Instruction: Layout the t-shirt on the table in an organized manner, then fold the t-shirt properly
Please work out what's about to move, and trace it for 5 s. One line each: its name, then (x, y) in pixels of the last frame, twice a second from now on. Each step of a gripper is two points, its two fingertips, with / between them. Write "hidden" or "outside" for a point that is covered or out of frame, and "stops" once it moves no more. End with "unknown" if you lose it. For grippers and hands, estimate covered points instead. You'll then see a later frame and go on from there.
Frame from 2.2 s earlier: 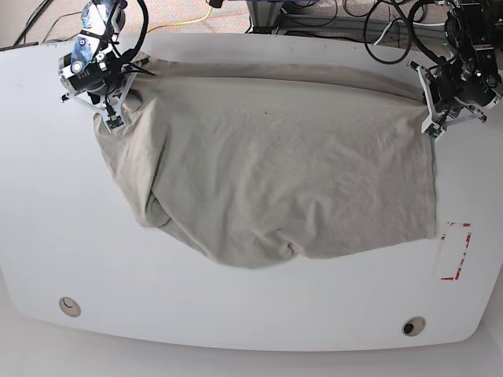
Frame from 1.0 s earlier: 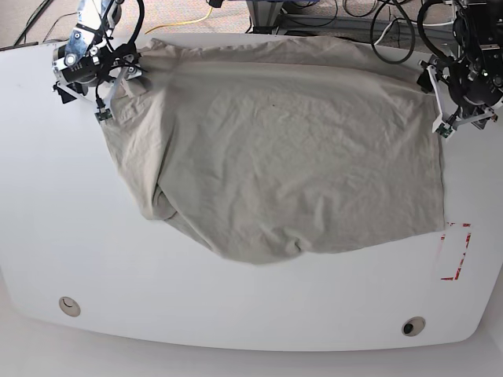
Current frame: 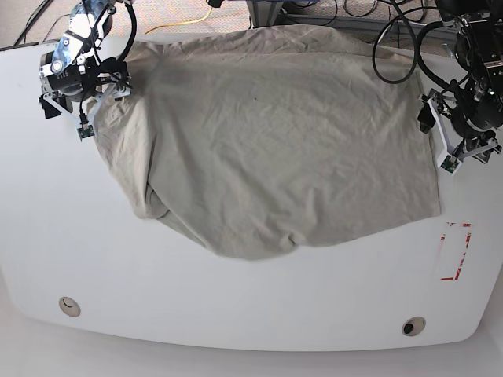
robot's left gripper: (454, 155)/(424, 136) (451, 174)/(421, 154) (442, 187)/(412, 166) (444, 192)/(413, 172) (443, 190)/(413, 169) (443, 184)/(413, 163) (443, 183)/(413, 162) (437, 152)/(409, 131) (449, 134)/(419, 116) (435, 103)/(406, 85) (426, 99)/(396, 82)
robot's right gripper: (114, 100)/(72, 109) (111, 110)/(68, 119) (112, 162)/(68, 167) (112, 171)/(73, 174) (121, 152)/(83, 155) (127, 147)/(93, 149) (120, 148)/(114, 149) (119, 149)/(116, 149) stops

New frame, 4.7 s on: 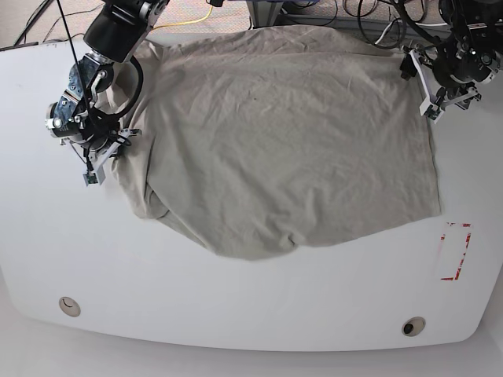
robot's left gripper: (432, 100)/(403, 82) (421, 93)/(392, 77) (420, 78)/(392, 61) (417, 75)/(394, 62) (412, 72)/(401, 66) (428, 81)/(400, 66) (446, 88)/(419, 75) (433, 73)/(407, 63) (430, 74)/(405, 65) (404, 82)/(379, 71) (397, 76)/(382, 69)

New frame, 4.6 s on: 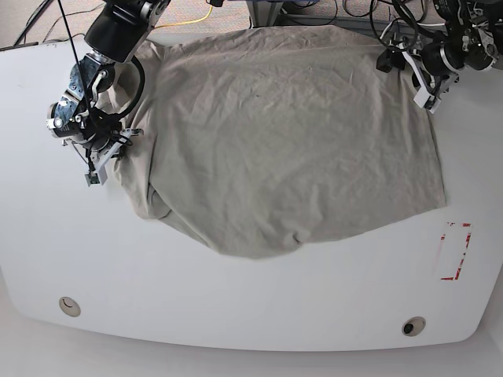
beige t-shirt: (272, 132) (273, 134) (274, 136) (279, 152) (266, 192) (251, 228) (249, 282) (246, 328) (249, 336) (248, 335) (248, 296)
robot's left gripper: (402, 81)/(377, 69) (395, 74)/(385, 69) (395, 72)/(392, 70) (419, 111)/(418, 110) (435, 194)/(434, 194) (427, 288)/(426, 287) outside outside outside outside outside
robot's right gripper: (122, 150)/(119, 150) (122, 150)/(119, 150) (122, 150)/(119, 150) (116, 149)/(113, 149) (99, 188)/(96, 189) (84, 233)/(81, 233) (63, 313)/(60, 313) (44, 361)/(41, 361) outside (25, 373)/(22, 373) (42, 305)/(39, 305)

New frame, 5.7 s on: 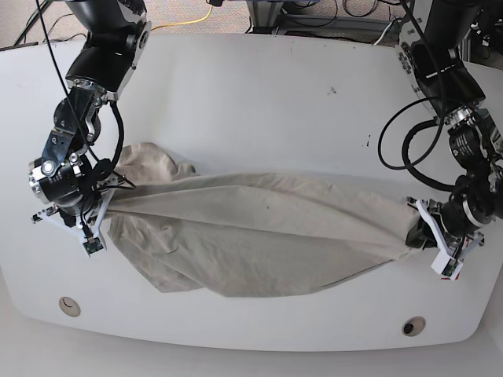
beige t-shirt: (250, 228) (266, 203) (273, 191) (279, 179) (279, 177) (279, 177) (279, 177) (279, 177) (279, 177) (273, 180) (266, 186)
robot's left gripper: (409, 249)/(408, 248) (406, 173)/(405, 172) (416, 136)/(415, 136) (415, 112)/(410, 108) (445, 116)/(421, 101) (458, 158)/(433, 144) (420, 170)/(394, 157) (388, 173)/(383, 170) (383, 152)/(379, 149) (370, 169)/(366, 166) (339, 192)/(337, 189)
robot's right gripper: (93, 215)/(90, 217) (110, 173)/(107, 174) (114, 146)/(111, 147) (115, 133)/(112, 135) (133, 120)/(93, 139) (116, 149)/(74, 162) (154, 167)/(113, 178) (158, 167)/(156, 167) (156, 146)/(155, 147) (160, 146)/(159, 146) (161, 155)/(160, 155)

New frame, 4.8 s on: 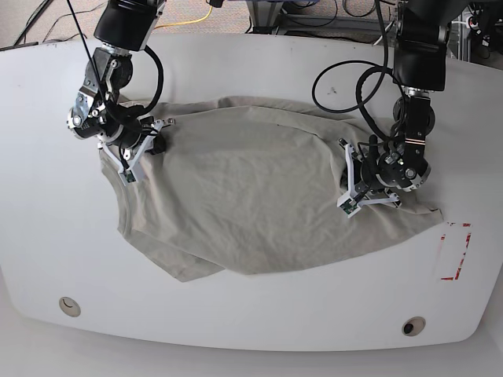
beige t-shirt: (266, 184) (267, 190) (270, 192) (271, 192) (270, 190) (270, 190) (270, 190) (264, 189) (258, 186) (254, 184) (254, 183)
robot's left gripper: (342, 184)/(339, 181) (349, 196)/(346, 193) (382, 183)/(379, 180) (416, 215)/(403, 203) (404, 190)/(387, 173) (398, 207)/(380, 191) (397, 202)/(379, 186) (398, 196)/(380, 180) stops
robot's right gripper: (161, 150)/(160, 150) (161, 157)/(160, 157) (159, 156)/(158, 156) (159, 156)/(158, 156) (148, 166)/(147, 166) (146, 202)/(145, 203) (171, 200)/(170, 200) (139, 193)/(138, 193) (135, 178)/(134, 178) (136, 169)/(135, 169) (99, 185)/(76, 186)

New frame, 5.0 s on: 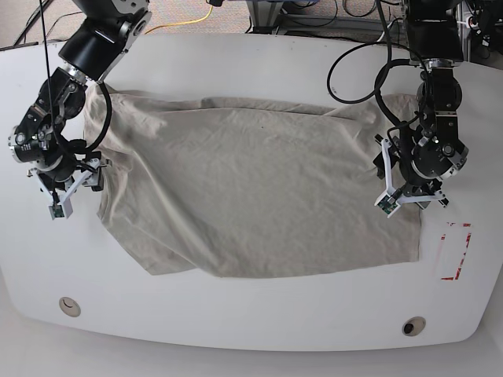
beige t-shirt: (254, 183) (254, 183) (254, 183) (254, 183) (254, 183) (254, 183) (258, 186) (264, 189) stops
robot's left gripper: (397, 197)/(379, 181) (396, 197)/(378, 181) (393, 196)/(376, 179) (389, 195)/(371, 178) (388, 195)/(371, 178) (389, 195)/(371, 178) (389, 196)/(371, 178) (389, 196)/(371, 178) (389, 197)/(371, 180) (388, 197)/(370, 180) (380, 197)/(363, 179)
robot's right gripper: (99, 185)/(76, 186) (71, 123)/(50, 120) (94, 104)/(70, 100) (108, 109)/(76, 103) (108, 106)/(97, 103) (101, 107)/(100, 107) (109, 161)/(108, 161) (135, 208)/(134, 208) (166, 209)/(147, 210) (136, 179)/(115, 181) (136, 171)/(117, 170)

